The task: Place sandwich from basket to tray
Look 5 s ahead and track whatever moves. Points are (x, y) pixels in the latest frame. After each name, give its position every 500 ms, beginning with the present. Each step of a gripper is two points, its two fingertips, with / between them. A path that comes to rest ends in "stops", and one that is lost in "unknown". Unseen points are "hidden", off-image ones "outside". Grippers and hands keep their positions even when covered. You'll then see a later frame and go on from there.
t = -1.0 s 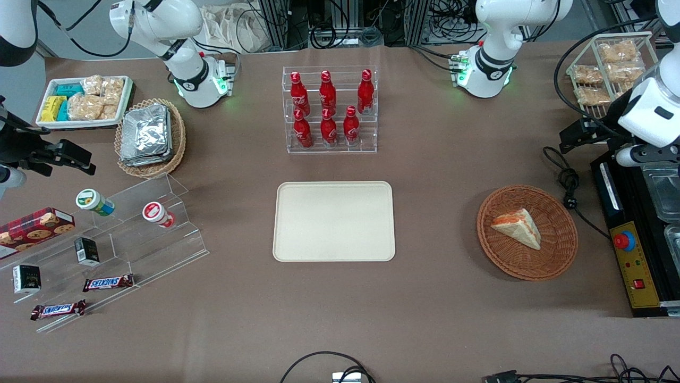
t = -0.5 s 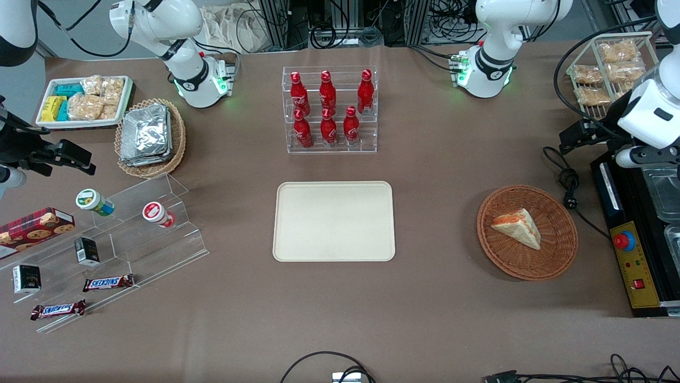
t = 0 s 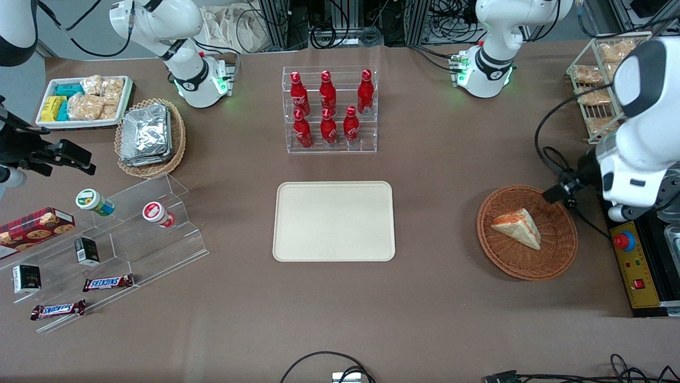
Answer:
triangular sandwich: (517, 228) (517, 228) (517, 228) (517, 228) (517, 228) (517, 228) (527, 225) (530, 218) (499, 208) (437, 217) (404, 233)
gripper: (547, 197)/(578, 176) (527, 231)/(545, 203) (523, 228)/(539, 202) (521, 231)/(535, 205) (514, 231)/(527, 206) (515, 225)/(521, 213) (527, 216)/(531, 212) (542, 211)/(548, 209) (504, 187)/(511, 186) (442, 194)/(448, 195) (403, 212)/(409, 213)

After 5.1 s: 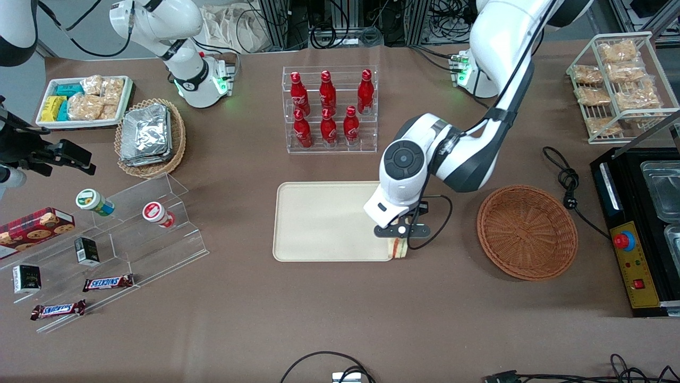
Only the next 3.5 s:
triangular sandwich: (399, 236) (380, 233) stops
gripper: (399, 217)/(404, 217) (382, 218)/(387, 218) (377, 216)/(381, 216) (378, 216)/(383, 216) (366, 219)/(391, 216) (386, 223)/(419, 220) (485, 212)/(525, 208) (518, 157)/(559, 152)

